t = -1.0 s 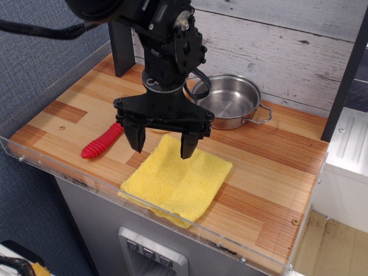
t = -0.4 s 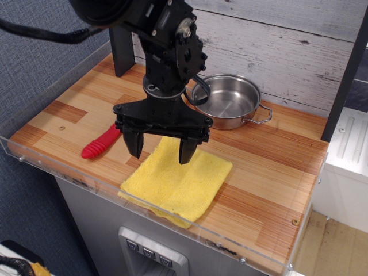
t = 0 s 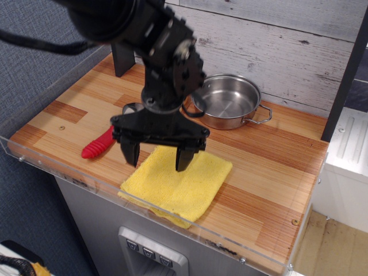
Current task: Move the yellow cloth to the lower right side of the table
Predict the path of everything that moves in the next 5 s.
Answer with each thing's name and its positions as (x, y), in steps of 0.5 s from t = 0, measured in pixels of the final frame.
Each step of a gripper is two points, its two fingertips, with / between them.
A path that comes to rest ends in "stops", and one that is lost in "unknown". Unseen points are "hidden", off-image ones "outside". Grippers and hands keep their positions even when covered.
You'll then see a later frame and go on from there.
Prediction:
yellow cloth: (177, 180) (178, 179) (183, 172) (182, 172) (158, 174) (149, 168) (142, 153) (142, 152) (143, 151) (173, 140) (223, 149)
red-handled spoon: (113, 131) (113, 131) (113, 131) (113, 131) (113, 131) (112, 130) (110, 120) stops
toy bread loaf: hidden hidden (170, 108) hidden (170, 108) (170, 108) (170, 102) (170, 102) (170, 101) (179, 90) (182, 86)
steel pot: (227, 101) (227, 101) (227, 101) (227, 101) (227, 101) (227, 101) (227, 101) (227, 101) (227, 101) (234, 104) (274, 114)
black robot gripper: (133, 166)/(180, 171) (144, 173)/(187, 178) (153, 167)/(194, 171) (151, 168)/(193, 171) (126, 172)/(168, 171) (111, 169)/(153, 166) (103, 156)/(143, 151) (104, 156)/(143, 150) (104, 155)/(143, 149) (140, 138)/(176, 138) (196, 140)/(233, 148)

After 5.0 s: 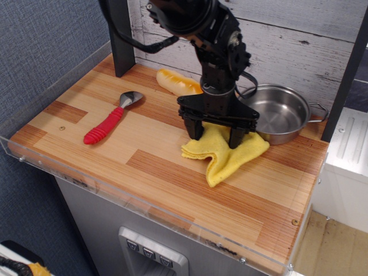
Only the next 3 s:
yellow cloth: (223, 149) (229, 156) (236, 175) (243, 185) stops
steel pot: (274, 114) (278, 116) (282, 121) stops
black robot gripper: (196, 140)/(233, 148) (202, 143)/(238, 154) (204, 156)/(243, 168) (196, 146)/(240, 158) (194, 144)/(239, 155) stops

